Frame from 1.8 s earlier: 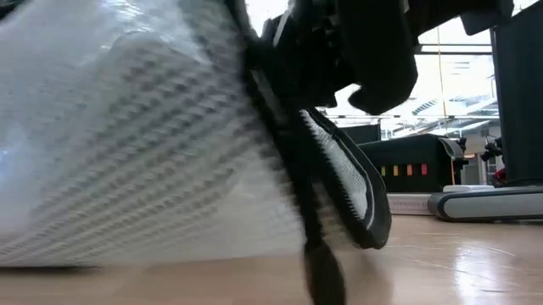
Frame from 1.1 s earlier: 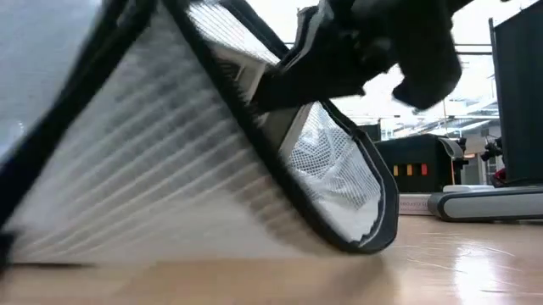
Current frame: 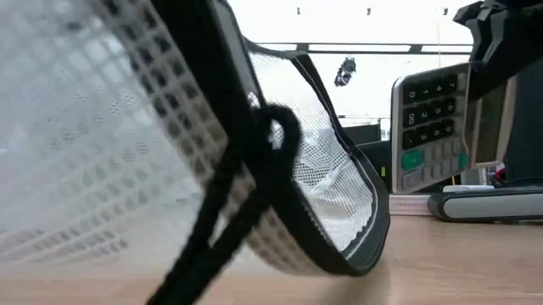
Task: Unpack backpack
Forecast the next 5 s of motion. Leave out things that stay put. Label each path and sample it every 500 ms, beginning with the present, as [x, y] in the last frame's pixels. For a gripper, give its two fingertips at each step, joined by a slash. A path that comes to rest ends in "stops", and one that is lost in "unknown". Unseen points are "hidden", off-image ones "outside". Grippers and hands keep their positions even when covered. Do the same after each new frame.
white mesh zipper pouch: [170, 148] [170, 148] [170, 148] [170, 150] [213, 159] [232, 165] [243, 172] [253, 170] [279, 169] [294, 173] [282, 176]
silver calculator: [452, 125] [448, 155] [445, 178] [445, 178] [445, 178] [445, 178] [445, 178] [445, 178] [460, 177] [473, 176] [475, 176]
black pen: [47, 241] [47, 241] [47, 241] [42, 241] [81, 239] [85, 240] [127, 236] [167, 233] [201, 230] [222, 227] [215, 227]
black pen: [51, 250] [51, 250] [51, 250] [46, 249] [88, 245] [93, 245] [132, 241] [171, 238] [205, 235] [227, 232] [220, 233]
robot's left gripper: [151, 203]/[145, 201] [151, 203]/[144, 202] [152, 203]/[145, 201] [172, 187]/[166, 186] [203, 123]/[198, 118] [130, 55]/[111, 41] [79, 187]/[53, 183] [145, 244]/[130, 245] [202, 226]/[196, 227] [212, 220]/[208, 220] [218, 216]/[214, 215]
robot's right gripper: [471, 96]/[468, 95] [498, 91]/[469, 89] outside/[420, 9] [361, 80]/[336, 99] [244, 120]/[247, 124] [246, 118]/[248, 125] [235, 128]/[242, 134] [275, 116]/[260, 130] [283, 158]/[267, 167] [257, 192]/[251, 196] [245, 252]/[244, 243]

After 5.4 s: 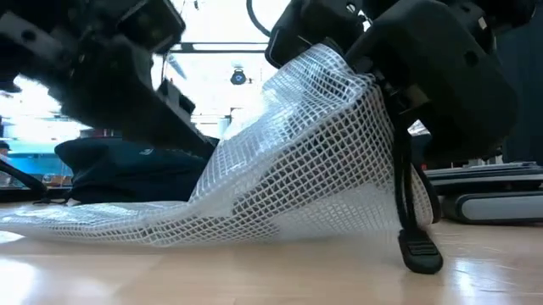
white mesh zipper pouch: [271, 169] [259, 174] [264, 171] [270, 168] [276, 165] [293, 165] [307, 162] [316, 158] [315, 153] [307, 152] [297, 164]
black pen: [195, 227] [182, 226] [194, 226] [205, 226] [216, 226] [241, 216] [256, 209] [272, 208] [276, 208] [269, 208] [279, 208]
black pen: [199, 231] [187, 230] [198, 230] [209, 230] [221, 230] [235, 229] [251, 228] [265, 225] [267, 222] [260, 225] [256, 229]
robot's left gripper: [211, 152]/[204, 149] [217, 78]/[212, 73] [161, 120]/[151, 115] [118, 208]/[80, 209] [143, 264]/[110, 279] [142, 267]/[141, 267] [177, 239]/[177, 239] [208, 209]/[208, 209] [217, 167]/[217, 167] [190, 192]/[190, 192] [192, 191]/[191, 191]
robot's right gripper: [247, 229]/[247, 229] [263, 185]/[263, 185] [252, 160]/[248, 163] [243, 151]/[240, 160] [246, 156]/[243, 163] [279, 199]/[274, 197] [281, 202]/[276, 199] [280, 202]/[276, 199] [271, 197]/[270, 196] [256, 180]/[255, 181] [269, 193]/[269, 193]

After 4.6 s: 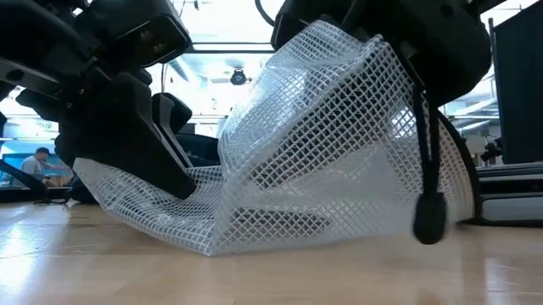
white mesh zipper pouch: [305, 152] [295, 167] [293, 167] [293, 165] [293, 165] [294, 165] [297, 168] [305, 176] [309, 168] [301, 168] [322, 136]
black pen: [267, 208] [281, 208] [335, 183] [420, 150] [505, 123] hidden hidden hidden hidden hidden hidden
black pen: [259, 225] [255, 230] [251, 227] [248, 224] [248, 224] [248, 224] [248, 224] [259, 223] [285, 219] [280, 220] [305, 163]
robot's left gripper: [190, 192]/[190, 192] [193, 191]/[189, 191] [190, 201]/[169, 208] [186, 206]/[168, 213] [187, 205]/[169, 211] [188, 204]/[170, 210] [196, 193]/[175, 194] [192, 239]/[177, 245] [181, 265]/[179, 266] [188, 229]/[188, 229] [210, 180]/[210, 180]
robot's right gripper: [259, 184]/[258, 185] [275, 198]/[274, 198] [337, 166]/[336, 166] [480, 124]/[480, 124] outside outside [434, 82]/[415, 96] [341, 192]/[325, 190] [318, 172]/[303, 175] [320, 174]/[305, 177] [311, 164]/[299, 170]

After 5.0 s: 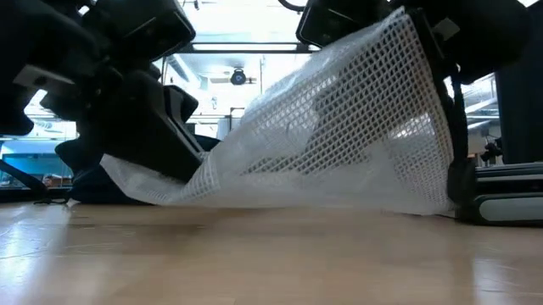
white mesh zipper pouch: [322, 136] [327, 127] [323, 128] [283, 141] [260, 122] [278, 144] [311, 173] [318, 171] stops
black pen: [305, 163] [310, 147] [310, 148] [272, 161] [263, 140] [316, 160] [373, 188] hidden hidden hidden hidden
robot's left gripper: [210, 180]/[210, 180] [222, 163]/[222, 163] [227, 155]/[227, 155] [193, 135]/[180, 130] [220, 92]/[215, 87] [252, 78]/[252, 73] [256, 91]/[256, 86] [254, 95]/[252, 91] [254, 94]/[251, 89] [264, 40]/[254, 27] [278, 61]/[264, 51]
robot's right gripper: [311, 164]/[299, 170] [294, 149]/[287, 155] [302, 166]/[301, 167] [311, 177]/[311, 177] [328, 175]/[327, 176] [347, 171]/[346, 171] [434, 141]/[433, 142] [522, 82]/[522, 83] outside outside [456, 67]/[433, 86]

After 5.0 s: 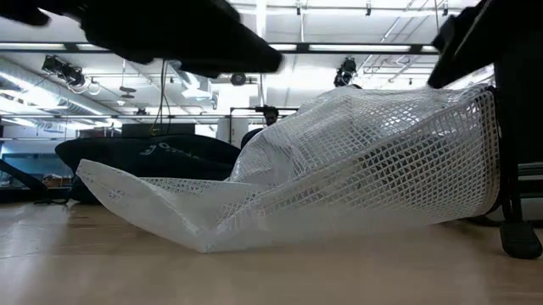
white mesh zipper pouch: [318, 171] [310, 168] [288, 166] [284, 172] [291, 177] [293, 173] [293, 172] [266, 136] [254, 136] [248, 146] [242, 157]
robot's left gripper: [278, 61]/[264, 51] [355, 81]/[352, 78] [329, 97]/[330, 100] [277, 149]/[278, 174] [264, 158]/[263, 188] [257, 164]/[258, 192] [253, 187]/[253, 187] [190, 75]/[190, 75] [113, 70]/[113, 70] [65, 177]/[65, 177] [62, 151]/[62, 151]
robot's right gripper: [456, 67]/[433, 86] [380, 160]/[372, 165] [291, 106]/[288, 113] [284, 104]/[281, 113] [326, 139]/[321, 146] [321, 114]/[316, 123] outside/[327, 8] [325, 14]/[321, 21] [330, 89]/[328, 90] [324, 79]/[322, 81] [321, 75]/[320, 77]

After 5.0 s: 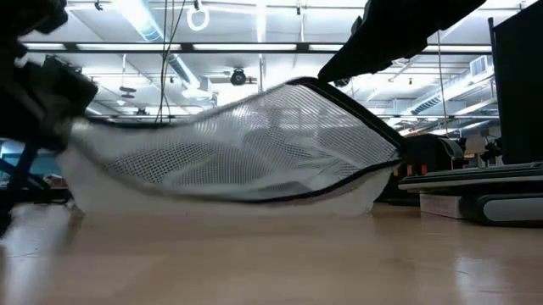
white mesh zipper pouch: [242, 157] [248, 140] [259, 142] [263, 142] stops
robot's left gripper: [62, 151]/[62, 151] [115, 98]/[115, 98] [136, 120]/[136, 120] [141, 113]/[140, 113] stops
robot's right gripper: [321, 75]/[320, 77] [322, 85]/[321, 86] [321, 85]/[320, 86] [314, 85]/[314, 86] [315, 84]/[314, 86] [322, 81]/[320, 83] [439, 73]/[435, 76] outside outside outside [540, 131]/[539, 131]

